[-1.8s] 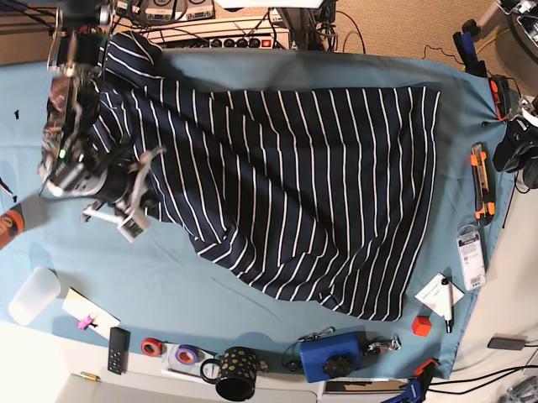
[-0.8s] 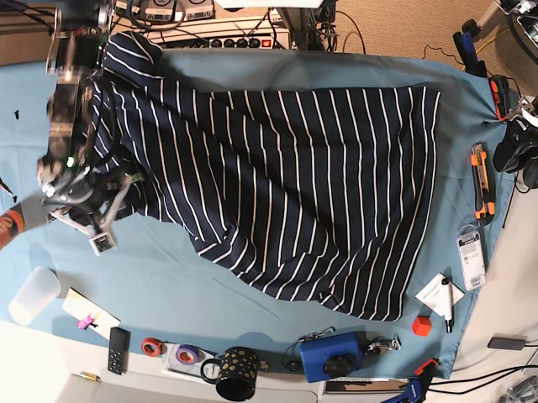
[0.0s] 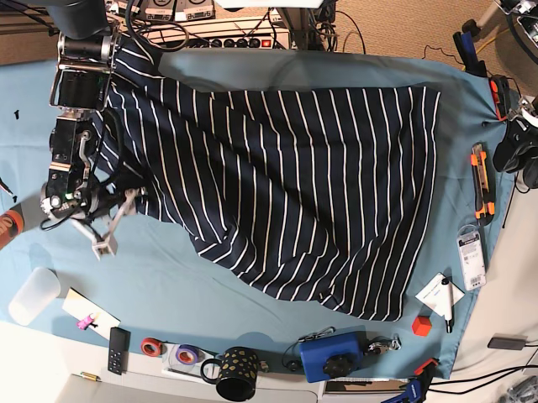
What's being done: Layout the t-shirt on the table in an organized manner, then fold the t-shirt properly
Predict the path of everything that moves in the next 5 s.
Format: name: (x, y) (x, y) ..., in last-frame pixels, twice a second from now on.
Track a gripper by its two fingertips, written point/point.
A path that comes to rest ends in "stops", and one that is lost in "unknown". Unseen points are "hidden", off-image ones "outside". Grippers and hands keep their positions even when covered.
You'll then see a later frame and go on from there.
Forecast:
robot's right gripper: (135, 198)/(112, 204) (137, 183)/(133, 183) (134, 214)/(132, 215) (188, 149)/(186, 151) (153, 88)/(152, 91) (157, 87)/(153, 94) (132, 128)/(127, 136) (131, 121)/(116, 141) (131, 170)/(114, 189) (114, 166)/(100, 177) (146, 133)/(135, 146)

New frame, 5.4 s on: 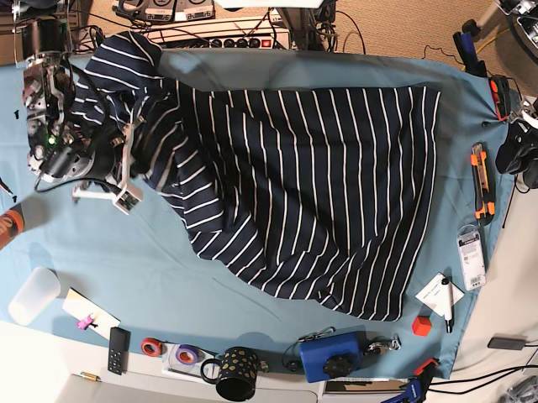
navy striped t-shirt: (284, 179) (281, 179) (282, 179) (282, 179) (281, 179) (281, 179) (281, 179) (280, 179) (262, 188) (249, 195) (250, 196)
robot's right gripper: (136, 163)/(135, 165) (129, 184)/(127, 186) (131, 184)/(130, 184) (124, 183)/(113, 195) (135, 156)/(116, 177) (140, 175)/(122, 189) (156, 156)/(142, 170) (144, 177)/(143, 179) (127, 263)/(126, 264) (86, 344)/(84, 344) (99, 320)/(84, 323)

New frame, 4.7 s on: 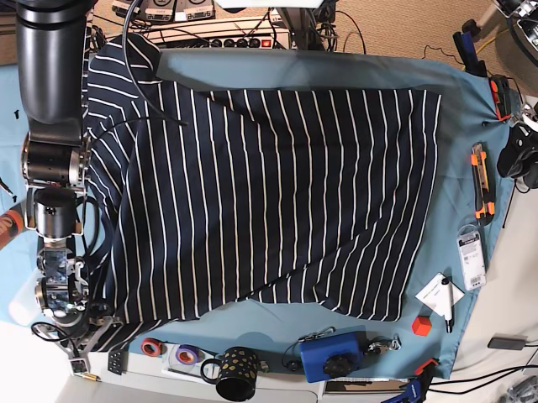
robot's left gripper: (517, 178)/(507, 178) (519, 182)/(509, 182) (442, 285)/(428, 279) (411, 318)/(399, 314) (443, 292)/(435, 290) (476, 186)/(467, 184) outside outside outside outside (525, 130)/(503, 131)
robot's right gripper: (90, 342)/(88, 342) (84, 318)/(68, 319) (81, 296)/(64, 299) (114, 210)/(100, 214) (87, 197)/(72, 203) (83, 128)/(68, 131) (84, 82)/(70, 84) (90, 59)/(69, 63) (104, 76)/(86, 76) (136, 82)/(121, 82) (144, 82)/(130, 83)

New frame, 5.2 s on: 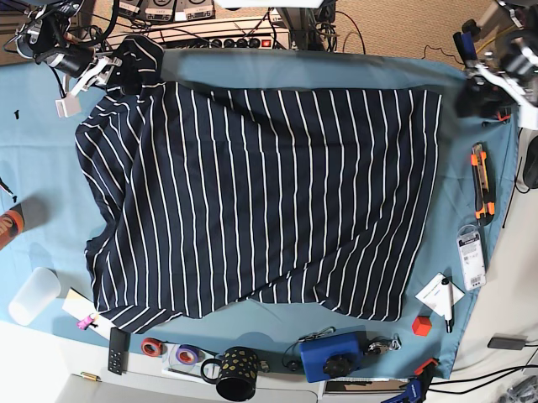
navy striped t-shirt: (250, 196) (250, 196) (250, 196) (249, 195) (240, 188) (241, 174) (241, 185) (240, 203) (240, 210) stops
robot's left gripper: (486, 118)/(465, 119) (444, 104)/(425, 106) (430, 115)/(418, 117) (426, 113)/(425, 114) (443, 113)/(442, 113) (467, 113)/(466, 113) (474, 128)/(472, 128) (450, 178)/(448, 178) (422, 218)/(420, 218) (416, 234)/(415, 234) (430, 233)/(407, 233)
robot's right gripper: (144, 82)/(129, 83) (144, 81)/(128, 82) (144, 81)/(128, 82) (114, 82)/(113, 82) (37, 119)/(36, 119) (36, 91)/(35, 91) (46, 120)/(45, 120) (79, 149)/(78, 150) (90, 201)/(88, 201) (102, 216)/(101, 216) (103, 228)/(88, 228)

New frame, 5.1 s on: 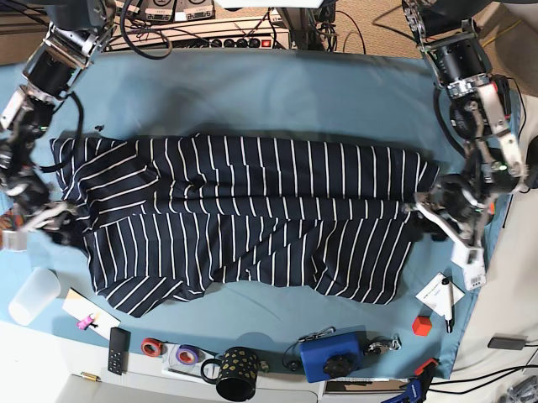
navy striped t-shirt: (240, 212) (240, 212) (240, 212) (240, 212) (240, 212) (240, 211) (240, 209) (236, 200) (232, 177) (231, 172) (231, 171)
robot's left gripper: (435, 240)/(412, 241) (489, 193)/(468, 197) (482, 178)/(461, 181) (461, 176)/(440, 176) (441, 167)/(419, 170) (425, 172)/(413, 174) (434, 166)/(433, 166) (427, 155)/(426, 155) (432, 129)/(431, 129) (461, 158)/(442, 155) (418, 235)/(395, 228)
robot's right gripper: (89, 238)/(75, 237) (17, 204)/(4, 201) (39, 139)/(23, 134) (73, 156)/(58, 151) (73, 153)/(58, 148) (70, 151)/(61, 148) (46, 149)/(45, 149) (42, 121)/(41, 121) (32, 93)/(31, 92) (10, 124)/(2, 120) (36, 171)/(26, 169)

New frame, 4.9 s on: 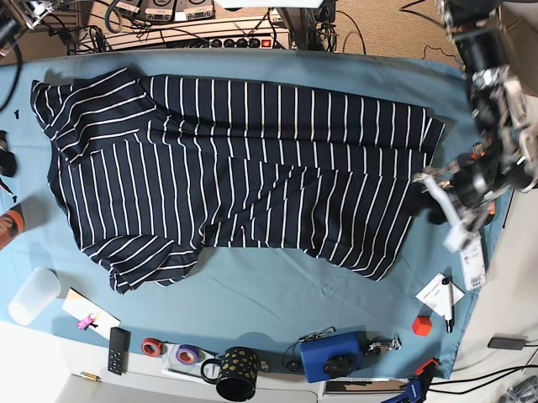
robot's left gripper: (433, 223)/(410, 216) (405, 278)/(385, 273) (405, 262)/(386, 260) (378, 261)/(358, 260) (401, 280)/(400, 280) (419, 278)/(402, 278) (450, 312)/(436, 315) (464, 285)/(450, 285) (461, 270)/(446, 268) stops
robot's right gripper: (18, 167)/(9, 164) (69, 181)/(58, 182) (83, 181)/(72, 182) (84, 181)/(72, 182) (83, 180)/(72, 181) (82, 182)/(71, 183) (51, 243)/(37, 243) (110, 243)/(96, 245) (111, 227)/(111, 227) (89, 206)/(88, 206) (80, 154)/(80, 155)

